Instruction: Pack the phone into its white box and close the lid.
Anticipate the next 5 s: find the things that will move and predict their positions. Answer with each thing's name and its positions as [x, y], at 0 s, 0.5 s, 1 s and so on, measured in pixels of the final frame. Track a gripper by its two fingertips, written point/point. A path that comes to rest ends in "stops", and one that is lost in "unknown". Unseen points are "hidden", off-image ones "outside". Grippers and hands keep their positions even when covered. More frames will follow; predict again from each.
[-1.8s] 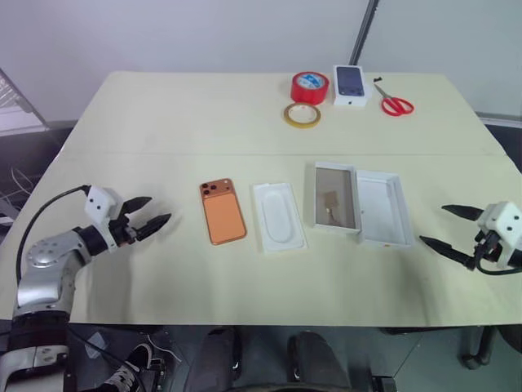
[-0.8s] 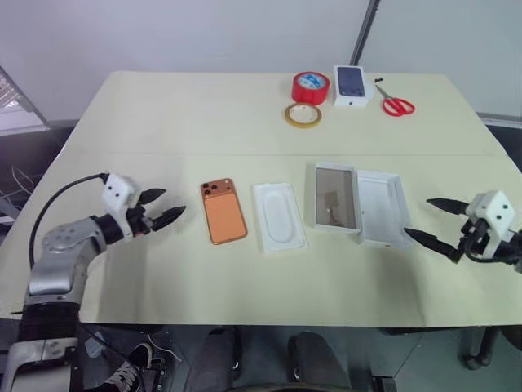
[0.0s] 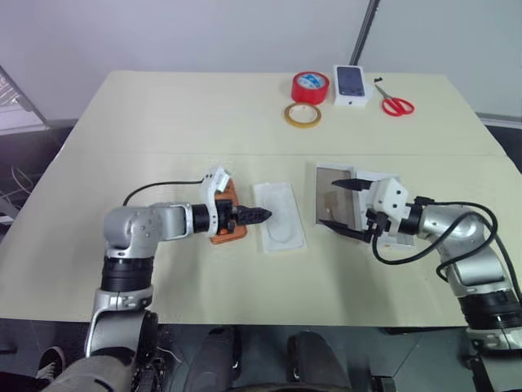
white insert tray: [279, 216] [281, 216] [292, 216] [281, 198] [279, 185] [283, 183] [294, 199] [296, 207] stops
white box base with brown interior: [337, 198] [337, 198] [337, 198] [337, 198] [320, 201] [297, 212] stops
left gripper: [268, 212]/[272, 214] [281, 217]/[285, 216] [276, 220]/[279, 219] [265, 202]/[268, 200] [263, 190]/[265, 188] [266, 188]/[269, 186] [277, 203]/[281, 201] [275, 191]/[278, 188] [256, 189]/[260, 185] [226, 193]/[231, 189] [210, 203]/[215, 198]
right gripper: [331, 183]/[318, 220] [330, 184]/[316, 220] [331, 182]/[316, 218] [325, 206]/[320, 227] [305, 224]/[304, 233] [283, 236]/[283, 247] [338, 219]/[333, 238] [312, 208]/[311, 215] [296, 203]/[296, 206] [285, 203]/[286, 206] [253, 196]/[254, 198]

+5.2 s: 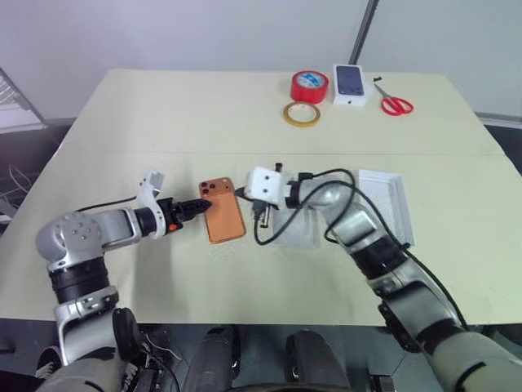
orange phone: [223, 211] [224, 209] [228, 208] [226, 203] [225, 201] [223, 203] [227, 198] [237, 188] [248, 176] [257, 187] [269, 205]
white insert tray: [295, 210] [295, 210] [295, 210] [295, 210] [295, 210] [295, 210] [296, 210] [290, 209] [273, 207] [268, 207] [268, 207]
white box base with brown interior: [295, 212] [295, 212] [295, 212] [295, 212] [295, 212] [295, 212] [296, 212] [290, 210] [273, 208] [268, 208] [268, 208]
left gripper: [206, 207]/[212, 203] [211, 212]/[218, 207] [216, 208]/[223, 204] [230, 207]/[237, 204] [224, 208]/[230, 205] [222, 209]/[227, 206] [226, 204]/[230, 201] [236, 195]/[241, 191] [248, 182]/[253, 179] [255, 193]/[260, 190] [266, 205]/[271, 201]
right gripper: [234, 191]/[235, 194] [244, 201]/[244, 204] [247, 203]/[247, 207] [244, 204]/[244, 207] [242, 203]/[241, 208] [248, 207]/[247, 222] [289, 238]/[290, 259] [286, 238]/[286, 250] [272, 234]/[272, 243] [281, 216]/[278, 245] [304, 206]/[299, 234]

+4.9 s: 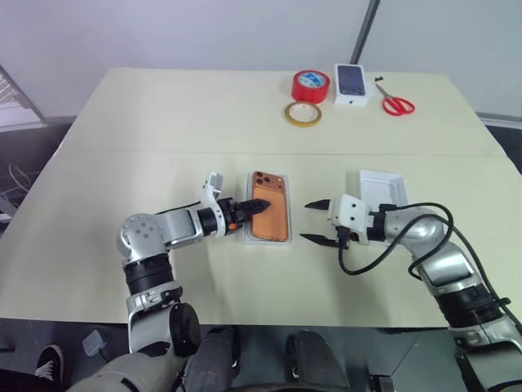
orange phone: [269, 206] [267, 203] [267, 206] [272, 208] [301, 206] [322, 206] stops
white insert tray: [268, 207] [268, 207] [268, 207] [272, 208] [301, 206] [322, 206] stops
white box base with brown interior: [268, 208] [268, 208] [268, 208] [272, 209] [301, 208] [322, 208] stops
white box lid with orange phone picture: [385, 209] [385, 209] [385, 209] [388, 210] [395, 212] [401, 215] [405, 215] [408, 216] [405, 215] stops
left gripper: [266, 207]/[271, 203] [265, 200]/[273, 194] [232, 201]/[237, 197] [238, 209]/[241, 207] [277, 211]/[280, 209] [298, 209]/[301, 208] [291, 208]/[293, 208] [260, 186]/[273, 204] [238, 187]/[249, 220] [241, 191]/[250, 228] [245, 196]/[256, 234]
right gripper: [304, 206]/[299, 234] [303, 206]/[297, 234] [306, 201]/[304, 210] [301, 202]/[301, 204] [322, 202]/[323, 205] [345, 206]/[345, 209] [354, 213]/[354, 216] [377, 190]/[360, 212] [388, 218]/[368, 229] [369, 222]/[363, 225] [362, 215]/[358, 216]

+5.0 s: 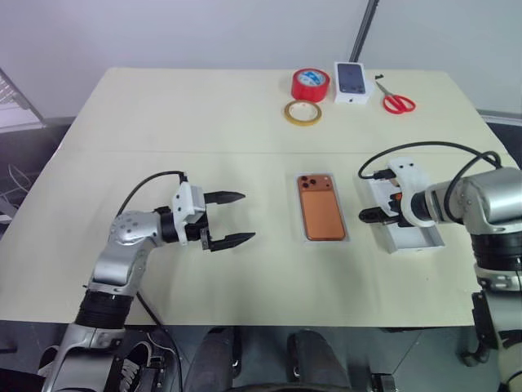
white box lid with orange phone picture: [404, 212] [404, 212] [396, 204] [326, 152] [290, 173] [284, 200] [294, 207] [307, 205] [317, 208] [320, 210] [323, 208]
left gripper: [245, 196]/[256, 234] [245, 197]/[257, 234] [247, 194]/[258, 230] [250, 191]/[263, 226] [247, 184]/[257, 207] [262, 200]/[266, 205] [284, 207]/[287, 208] [301, 202]/[304, 203] [319, 197]/[321, 198] [282, 205]/[285, 207] [292, 204]/[294, 206]
right gripper: [362, 215]/[358, 216] [374, 215]/[369, 212] [368, 208]/[366, 201] [309, 157]/[311, 159] [281, 172]/[284, 176] [275, 193]/[279, 196] [295, 193]/[299, 196] [324, 187]/[327, 192] [347, 180]/[352, 186] [344, 185]/[346, 187] [342, 195]/[343, 198]

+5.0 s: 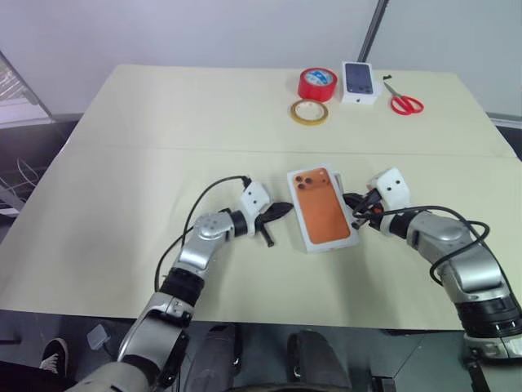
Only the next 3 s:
left gripper: [292, 204]/[294, 206] [302, 194]/[304, 196] [306, 189]/[309, 191] [312, 168]/[315, 170] [318, 184]/[321, 187] [280, 184]/[292, 202] [229, 185]/[247, 211]
right gripper: [342, 195]/[343, 198] [351, 193]/[352, 196] [353, 187]/[354, 190] [353, 167]/[353, 170] [345, 184]/[344, 186] [345, 193]/[334, 210] [358, 191]/[339, 220]

